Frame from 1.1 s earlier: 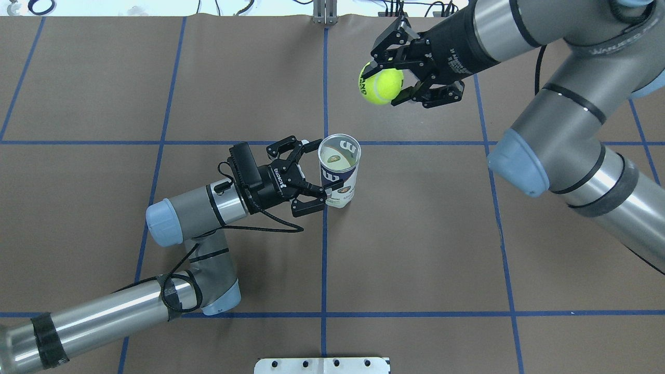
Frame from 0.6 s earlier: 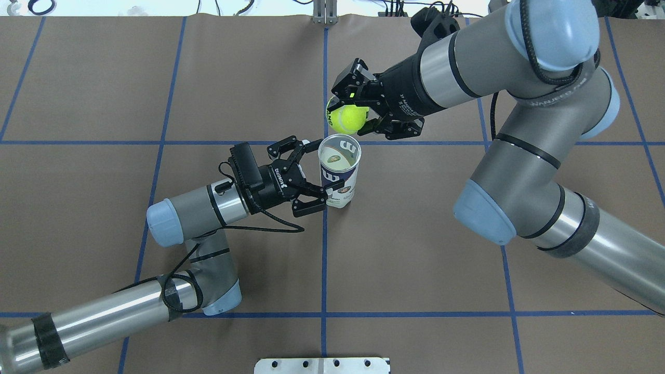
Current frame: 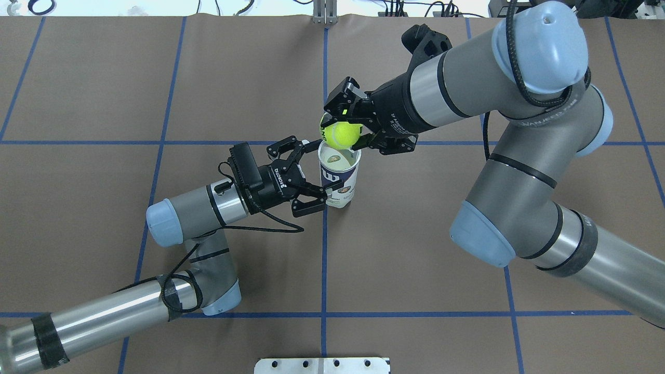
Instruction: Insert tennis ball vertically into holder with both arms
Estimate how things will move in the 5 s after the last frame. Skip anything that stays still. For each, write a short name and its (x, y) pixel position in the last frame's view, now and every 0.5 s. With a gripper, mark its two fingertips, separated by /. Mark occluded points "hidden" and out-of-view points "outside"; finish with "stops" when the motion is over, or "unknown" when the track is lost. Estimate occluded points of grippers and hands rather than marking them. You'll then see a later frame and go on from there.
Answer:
yellow tennis ball: (341, 130) (340, 164) (339, 171) stops
robot's left gripper: (325, 144)/(343, 181) (324, 144)/(343, 181) (324, 144)/(343, 181) (327, 140)/(346, 178) (330, 128)/(350, 169) (293, 106)/(315, 144) (205, 73)/(231, 102) (86, 49)/(117, 73) outside outside outside
robot's right gripper: (325, 123)/(353, 143) (321, 119)/(361, 148) (323, 115)/(363, 145) (340, 104)/(381, 131) (372, 105)/(415, 123) (443, 94)/(487, 100) (545, 83)/(587, 79) (636, 74)/outside outside outside outside

